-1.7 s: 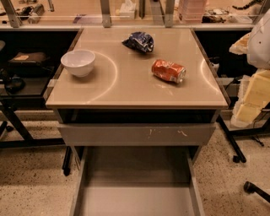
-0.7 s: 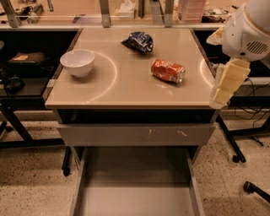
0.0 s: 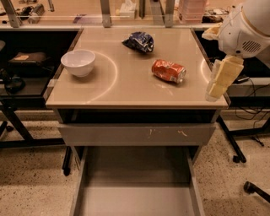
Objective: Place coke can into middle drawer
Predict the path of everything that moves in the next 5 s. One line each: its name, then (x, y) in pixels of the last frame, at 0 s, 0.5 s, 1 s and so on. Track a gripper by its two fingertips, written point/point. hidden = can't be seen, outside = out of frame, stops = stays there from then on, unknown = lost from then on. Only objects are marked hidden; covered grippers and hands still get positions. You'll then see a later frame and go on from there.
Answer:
red coke can: (169, 71) (169, 71) (169, 71) (169, 71) (169, 71) (169, 71) (168, 72) (166, 73) (165, 74) (168, 76) (178, 87)
robot gripper: (211, 99)/(203, 36) (201, 97)/(199, 40) (192, 95)/(196, 44) (183, 91)/(193, 49) (173, 88)/(190, 54) (165, 88)/(180, 55) (162, 84)/(174, 59) (162, 79)/(170, 64) (162, 78)/(169, 65) (166, 79)/(173, 65) (175, 91)/(182, 74)

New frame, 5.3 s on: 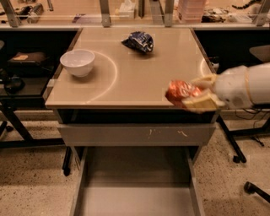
red coke can: (186, 97) (196, 130) (200, 141) (188, 156) (173, 175) (166, 183) (162, 186) (156, 185) (152, 186) stops
robot gripper: (184, 103)/(191, 84) (193, 138)/(198, 117) (197, 150)/(202, 129) (184, 165)/(190, 145) (169, 184)/(176, 165) (163, 190)/(168, 172) (159, 192)/(163, 175) (152, 192)/(158, 177) (149, 192)/(155, 178) (149, 193)/(155, 178) (148, 194)/(154, 178)

